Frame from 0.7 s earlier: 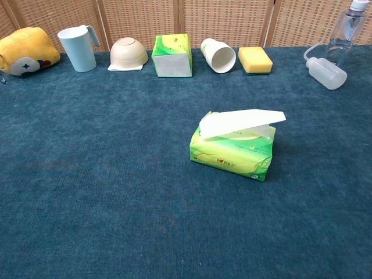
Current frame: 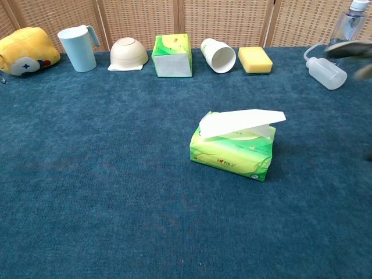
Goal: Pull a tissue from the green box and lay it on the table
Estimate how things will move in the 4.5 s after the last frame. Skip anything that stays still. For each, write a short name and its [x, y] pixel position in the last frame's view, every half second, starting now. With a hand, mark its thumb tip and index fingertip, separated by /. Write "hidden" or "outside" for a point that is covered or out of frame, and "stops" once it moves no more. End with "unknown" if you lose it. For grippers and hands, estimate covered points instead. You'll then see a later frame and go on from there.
white tissue: [240, 123] [240, 123] [240, 122] [242, 110] [228, 63] [159, 89] [130, 158] [145, 216] stops
silver and black robot hand: [367, 157]/[325, 52] [303, 144]/[272, 75] [251, 129]/[230, 95] [243, 93]/[231, 88] outside outside [112, 89]/[94, 55] [143, 122]/[115, 41] [230, 89]/[213, 0] outside

